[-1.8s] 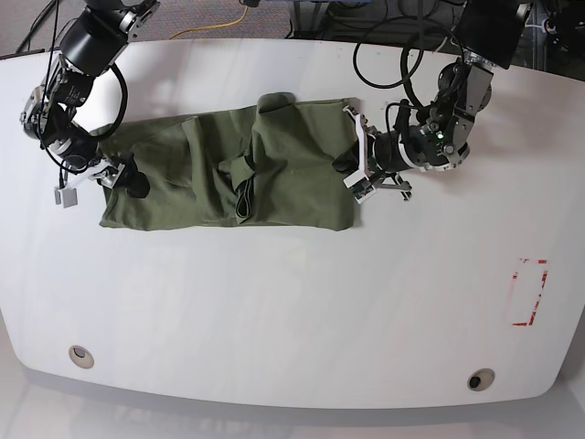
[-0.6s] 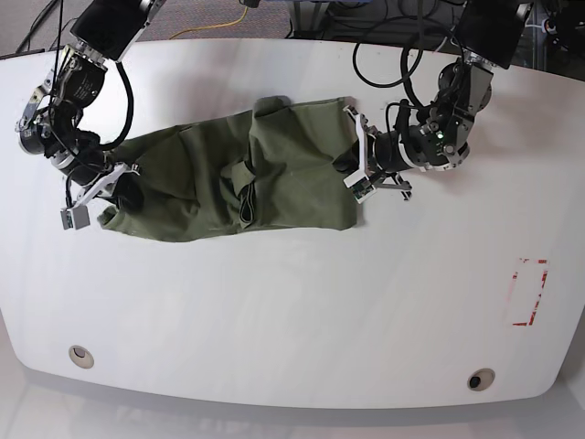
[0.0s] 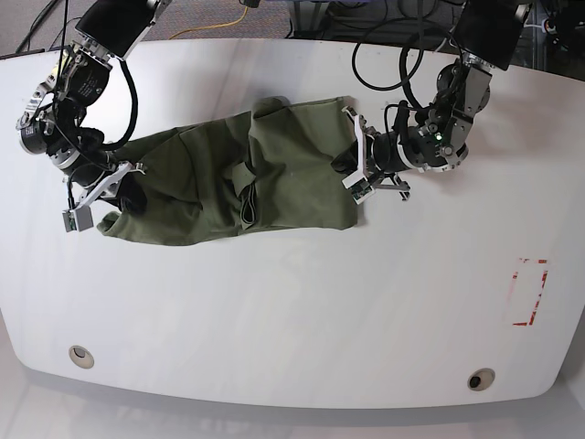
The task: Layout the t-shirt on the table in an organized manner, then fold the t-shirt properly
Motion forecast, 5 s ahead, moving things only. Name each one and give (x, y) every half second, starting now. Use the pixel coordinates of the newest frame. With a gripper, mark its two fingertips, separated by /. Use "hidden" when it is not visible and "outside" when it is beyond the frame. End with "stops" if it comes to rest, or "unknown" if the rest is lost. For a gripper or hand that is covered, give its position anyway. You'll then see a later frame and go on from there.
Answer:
olive green t-shirt: (236, 174) (233, 173) (239, 176) (264, 173) (281, 173) (292, 174) (292, 173) (288, 172) stops
robot's left gripper: (335, 172)/(335, 172) (333, 172)/(333, 172) (333, 172)/(333, 172) (333, 172)/(333, 172) (333, 173)/(333, 172) (333, 173)/(333, 172) (332, 173)/(332, 173) (332, 173)/(331, 173) (363, 211)/(363, 211) (349, 244)/(348, 244) (294, 199)/(294, 199)
robot's right gripper: (140, 212)/(137, 212) (140, 209)/(137, 209) (157, 214)/(154, 214) (214, 214)/(211, 216) (276, 206)/(273, 208) (310, 203)/(307, 205) (343, 181)/(304, 207) (335, 190)/(293, 226) (275, 209)/(231, 242) (247, 241)/(239, 246) (258, 245)/(256, 246)

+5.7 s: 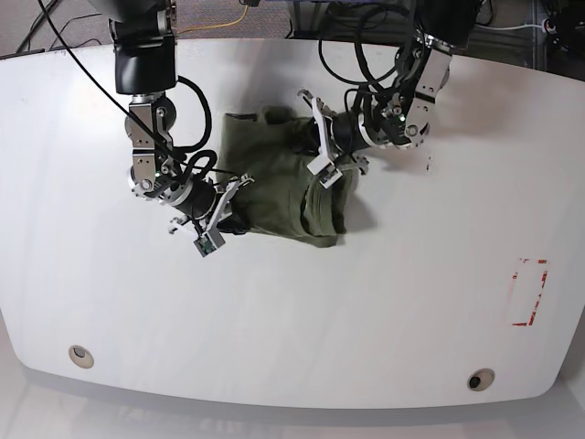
olive green t-shirt: (286, 176) (290, 181) (300, 187) (300, 187) (300, 186) (302, 184) (306, 183) stops
robot's left gripper: (292, 153)/(292, 153) (319, 178)/(319, 178) (338, 199)/(338, 199) (313, 217)/(313, 217) (298, 188)/(298, 188) (310, 178)/(309, 178) (320, 181)/(320, 181) (330, 230)/(329, 230) (338, 229)/(338, 229) (333, 230)/(332, 230) (315, 201)/(315, 200)
robot's right gripper: (247, 234)/(245, 234) (245, 203)/(244, 204) (240, 188)/(238, 189) (241, 240)/(239, 241) (279, 234)/(278, 235) (274, 199)/(273, 199) (268, 196)/(267, 197) (259, 237)/(258, 238) (261, 235)/(260, 236) (251, 248)/(249, 248) (216, 219)/(215, 220)

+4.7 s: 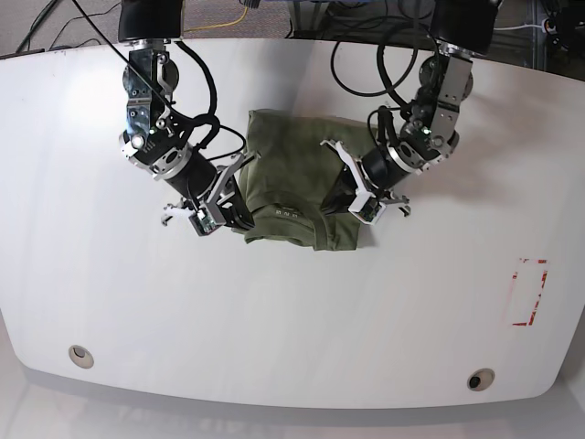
olive green t-shirt: (306, 180) (306, 180) (306, 180) (303, 189) (363, 178) (397, 174) (421, 173) (433, 172) (451, 172) (483, 171) (493, 170)
robot's left gripper: (326, 216)/(325, 216) (296, 204)/(296, 204) (280, 218)/(280, 218) (287, 219)/(287, 219) (352, 208)/(352, 208) (413, 210)/(413, 210) (366, 220)/(366, 220) (359, 202)/(359, 202) (395, 192)/(395, 192) (452, 190)/(452, 190) (484, 201)/(484, 201)
robot's right gripper: (246, 232)/(245, 233) (203, 214)/(201, 215) (187, 213)/(186, 214) (188, 207)/(187, 208) (189, 206)/(187, 206) (190, 203)/(189, 204) (192, 203)/(190, 203) (191, 203)/(190, 204) (192, 203)/(190, 204) (192, 199)/(191, 200) (202, 194)/(201, 195)

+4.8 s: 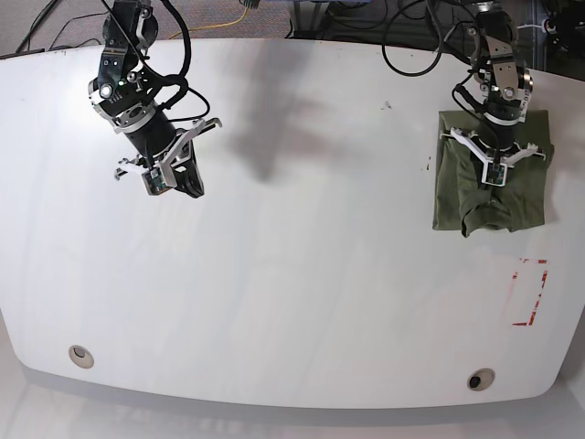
olive green t-shirt: (493, 170) (493, 170) (493, 170) (497, 170) (524, 170) (548, 168) (549, 167) (549, 167) (550, 167) (552, 165) (561, 158)
robot's left gripper: (483, 193)/(483, 193) (430, 210)/(430, 210) (393, 197)/(393, 197) (436, 186)/(435, 186) (497, 177)/(497, 177) (530, 178)/(530, 178) (498, 215)/(498, 215) (526, 216)/(525, 216) (560, 202)/(560, 202) (560, 181)/(560, 181) (573, 173)/(573, 173)
robot's right gripper: (199, 197)/(197, 198) (202, 197)/(201, 198) (219, 193)/(218, 194) (219, 194)/(218, 194) (219, 192)/(218, 192) (219, 193)/(218, 193) (219, 193)/(218, 193) (219, 192)/(218, 193) (220, 185)/(218, 186) stops

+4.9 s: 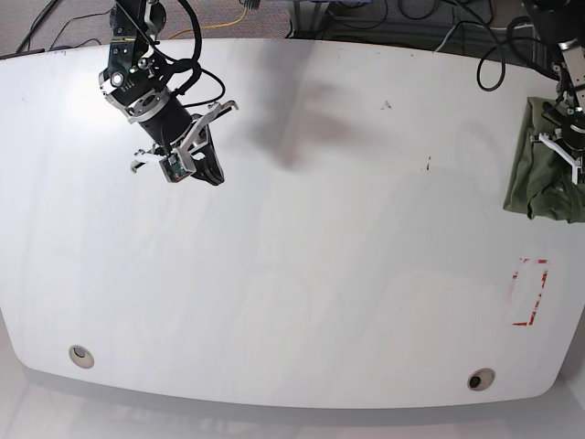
olive green t-shirt: (558, 161) (569, 144) stops
robot's left gripper: (570, 177)/(570, 177) (583, 160)/(583, 160) outside (526, 245)/(526, 245) (438, 257)/(438, 257) (395, 222)/(395, 222) (396, 163)/(396, 163) (416, 107)/(416, 107) (419, 53)/(419, 52) (417, 17)/(417, 16) outside
robot's right gripper: (219, 184)/(217, 185) (218, 186)/(217, 186) (218, 189)/(217, 189) (186, 227)/(184, 228) (141, 239)/(140, 240) (127, 205)/(126, 206) (128, 154)/(126, 154) (126, 102)/(125, 102) (136, 50)/(134, 50) (177, 4)/(176, 4) outside

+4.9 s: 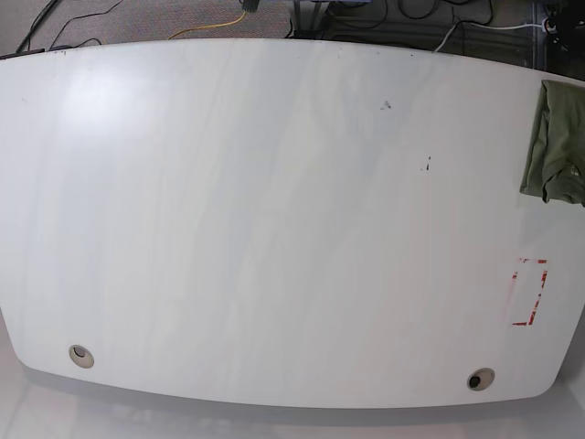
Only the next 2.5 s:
robot's left gripper: outside outside (405, 2)/(405, 2) (406, 12)/(406, 12) (409, 18)/(408, 18) (415, 12)/(415, 12)
robot's right gripper: outside outside outside (224, 4)/(223, 4) (227, 13)/(226, 13) (220, 12)/(219, 12)

